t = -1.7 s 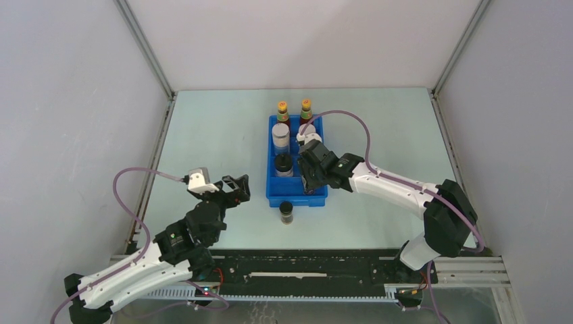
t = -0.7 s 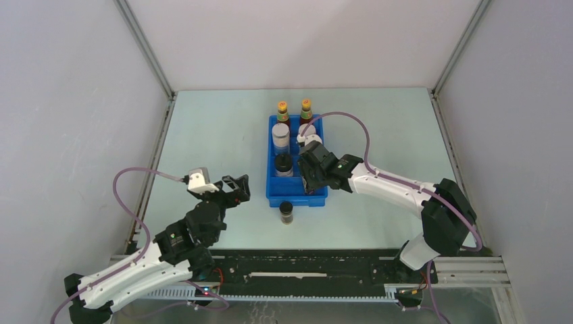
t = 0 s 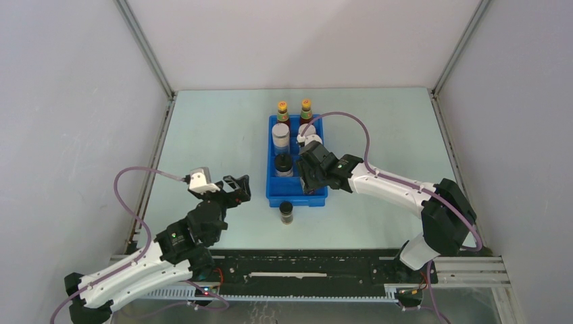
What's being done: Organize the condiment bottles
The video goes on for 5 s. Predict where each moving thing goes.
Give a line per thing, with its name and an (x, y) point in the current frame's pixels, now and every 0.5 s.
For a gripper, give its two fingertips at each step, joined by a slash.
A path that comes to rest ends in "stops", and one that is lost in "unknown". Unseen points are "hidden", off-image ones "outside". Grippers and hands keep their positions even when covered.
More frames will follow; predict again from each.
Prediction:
robot's right gripper: (303, 184)/(318, 179) (303, 184)/(320, 177) (288, 187)/(306, 176) (282, 207)/(298, 192) (277, 211)/(293, 196) (278, 213)/(294, 199) (279, 213)/(294, 200) (282, 211)/(291, 203) (283, 211)/(292, 203) (282, 211)/(291, 202) (275, 204)/(284, 195)

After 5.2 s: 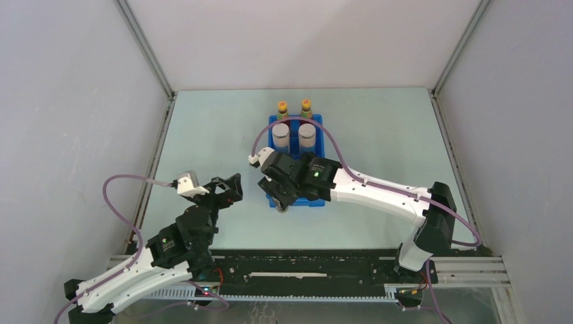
small black-capped spice jar: (281, 202) (283, 193) (286, 183) stops
robot's right gripper: (276, 202)/(285, 192) (279, 185)/(289, 175) (281, 179)/(290, 171) (280, 179)/(290, 171) (278, 181)/(287, 173) (278, 183)/(287, 175) stops

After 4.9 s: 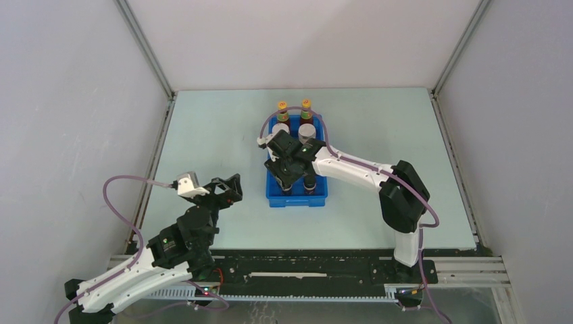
robot's left gripper: (215, 181)/(237, 174) (215, 181)/(237, 174) (215, 181)/(237, 174) (214, 181)/(237, 174) (215, 181)/(237, 174) (216, 179)/(240, 172) (212, 159)/(240, 152) (227, 119)/(260, 125) (223, 111)/(257, 123) (208, 125)/(243, 131) (204, 124)/(236, 124)
robot's right gripper: (281, 185)/(290, 178) (281, 184)/(290, 177) (281, 184)/(290, 177) (279, 185)/(291, 175) (279, 186)/(292, 175) (278, 182)/(292, 171) (278, 173)/(293, 161) (290, 147)/(309, 135) (317, 130)/(336, 120) (343, 128)/(365, 122) (372, 128)/(393, 127)

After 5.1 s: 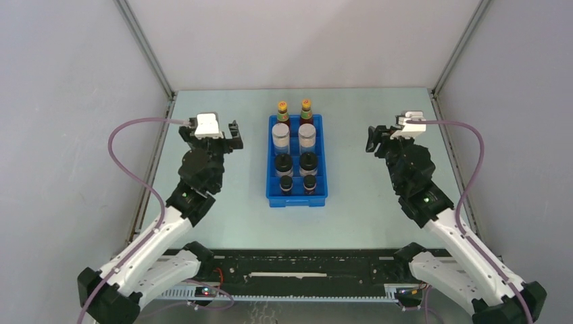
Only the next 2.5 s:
robot's left gripper: (202, 122)/(233, 121) (204, 119)/(231, 117) (212, 118)/(236, 117) (215, 112)/(239, 112) stops
robot's right gripper: (370, 127)/(391, 127) (358, 125)/(377, 124) (352, 116)/(372, 114) (352, 111)/(374, 109) (353, 114)/(376, 113) (354, 114)/(376, 114)

